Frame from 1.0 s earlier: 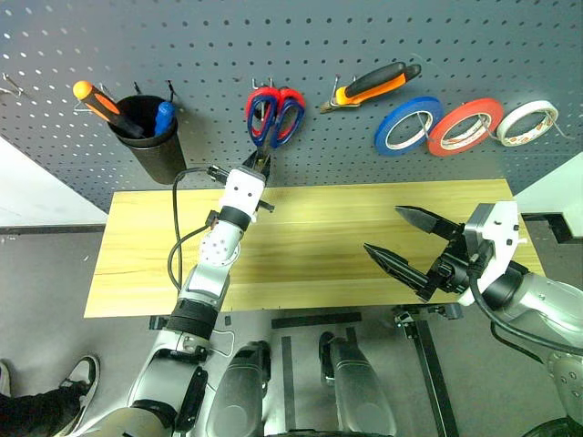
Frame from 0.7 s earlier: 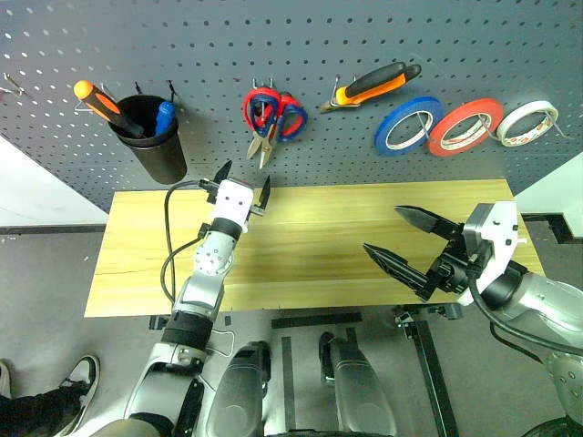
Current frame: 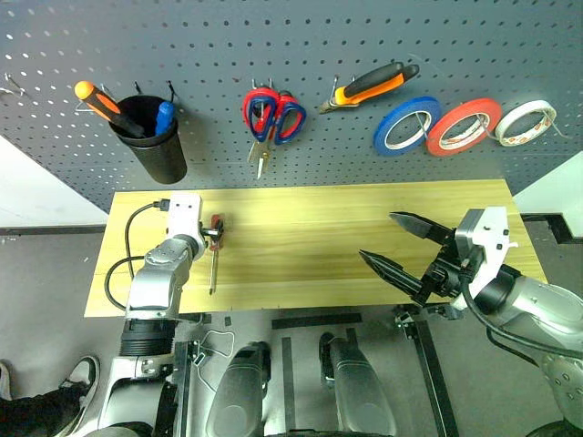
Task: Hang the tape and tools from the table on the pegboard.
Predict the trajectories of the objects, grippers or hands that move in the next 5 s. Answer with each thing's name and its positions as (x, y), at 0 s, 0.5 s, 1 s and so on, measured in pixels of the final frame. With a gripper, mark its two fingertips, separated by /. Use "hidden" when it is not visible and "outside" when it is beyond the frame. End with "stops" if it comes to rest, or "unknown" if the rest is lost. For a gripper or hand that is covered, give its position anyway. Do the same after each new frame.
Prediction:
red-handled screwdriver: (216, 246) (216, 246) (216, 246) (232, 238) (247, 191) (252, 140) (241, 77) (186, 26) (144, 32) (127, 53) (132, 64)
left gripper: (181, 227)/(221, 227) (193, 243)/(231, 241) (212, 244)/(220, 244) (229, 235)/(236, 237) (239, 189)/(251, 196) (239, 141)/(256, 151) (225, 73)/(248, 88) (173, 11)/(202, 26) (130, 23)/(160, 33) (113, 61)/(140, 65) (113, 63)/(147, 66)
right gripper: (389, 214)/(359, 250) (387, 214)/(357, 250) (387, 214)/(358, 251) (388, 214)/(358, 250) (392, 205)/(363, 241) (397, 195)/(368, 232) (396, 187)/(367, 225) (395, 186)/(367, 224) (395, 189)/(369, 228) (395, 192)/(368, 231) (395, 198)/(369, 235)

